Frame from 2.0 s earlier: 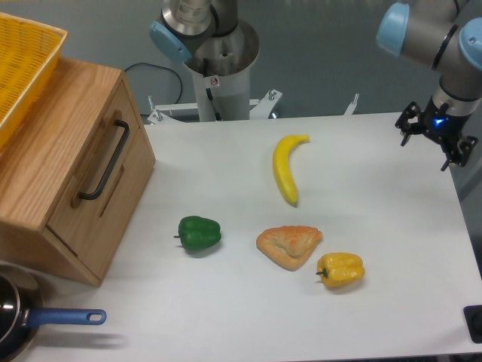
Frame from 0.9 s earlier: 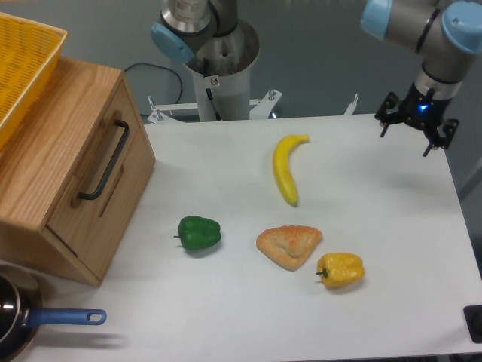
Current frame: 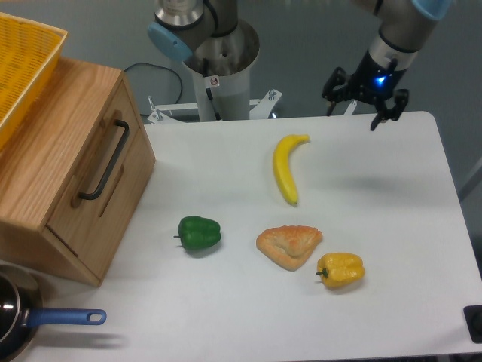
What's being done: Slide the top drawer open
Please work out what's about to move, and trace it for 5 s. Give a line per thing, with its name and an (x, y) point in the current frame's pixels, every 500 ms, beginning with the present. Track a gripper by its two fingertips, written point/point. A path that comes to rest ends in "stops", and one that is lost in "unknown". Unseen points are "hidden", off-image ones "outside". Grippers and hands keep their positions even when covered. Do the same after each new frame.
gripper: (369, 126)/(329, 113) (331, 141)/(290, 128) (298, 143)/(256, 130) (258, 148)/(215, 133) (216, 150)/(172, 133) (187, 149)/(142, 134) (170, 154)/(124, 137) (156, 165)/(111, 148) (152, 169)/(107, 153) (152, 171)/(108, 155) (160, 176)/(115, 161)

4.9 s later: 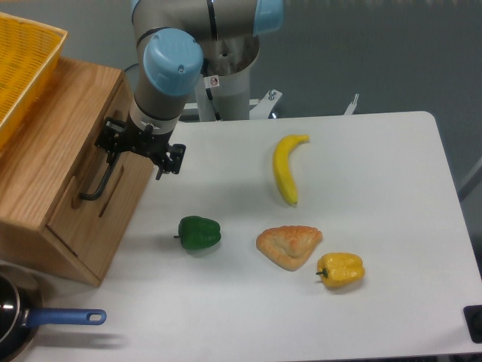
wooden top drawer with black handle: (34, 156) (46, 159) (55, 162) (68, 165) (84, 169) (98, 172) (108, 175) (120, 178) (133, 181) (140, 183) (145, 185)
gripper: (155, 175)/(110, 159) (168, 183)/(123, 168) (174, 189)/(129, 174) (190, 188)/(146, 175) (209, 188)/(165, 175) (226, 187)/(181, 176) (236, 186)/(192, 176) (248, 189)/(203, 178) (263, 189)/(218, 178) (273, 187)/(227, 177) (296, 176)/(247, 168)

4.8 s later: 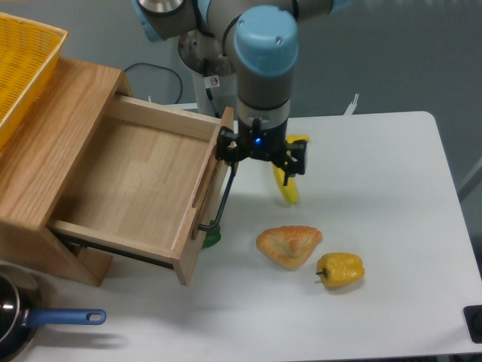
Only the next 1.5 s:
gripper: (282, 183)/(235, 173) (320, 169)/(270, 164) (368, 162)/(318, 157) (386, 176)/(343, 159)

